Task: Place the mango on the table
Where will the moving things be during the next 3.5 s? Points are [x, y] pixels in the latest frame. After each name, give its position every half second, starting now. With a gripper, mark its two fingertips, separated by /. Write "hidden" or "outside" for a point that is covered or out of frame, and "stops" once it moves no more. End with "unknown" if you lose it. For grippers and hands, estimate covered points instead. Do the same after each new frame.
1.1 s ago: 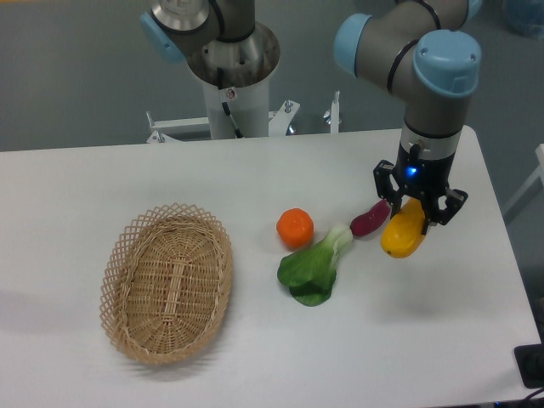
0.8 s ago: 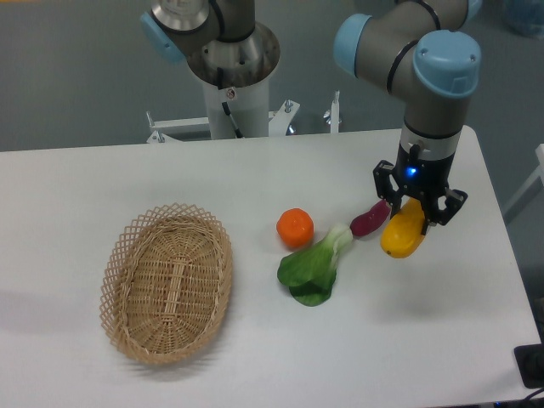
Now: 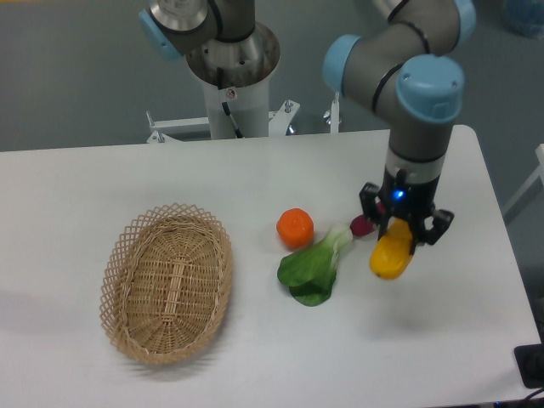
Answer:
yellow mango: [392, 250] [345, 305] [306, 338] [295, 343] [286, 347] stops
gripper: [413, 244]/[389, 234] [360, 303]/[335, 296] [322, 333]/[296, 326] [309, 340]/[283, 333] [304, 341]/[278, 334] [306, 341]/[275, 332] [318, 344]/[271, 330] [360, 335]/[309, 319]

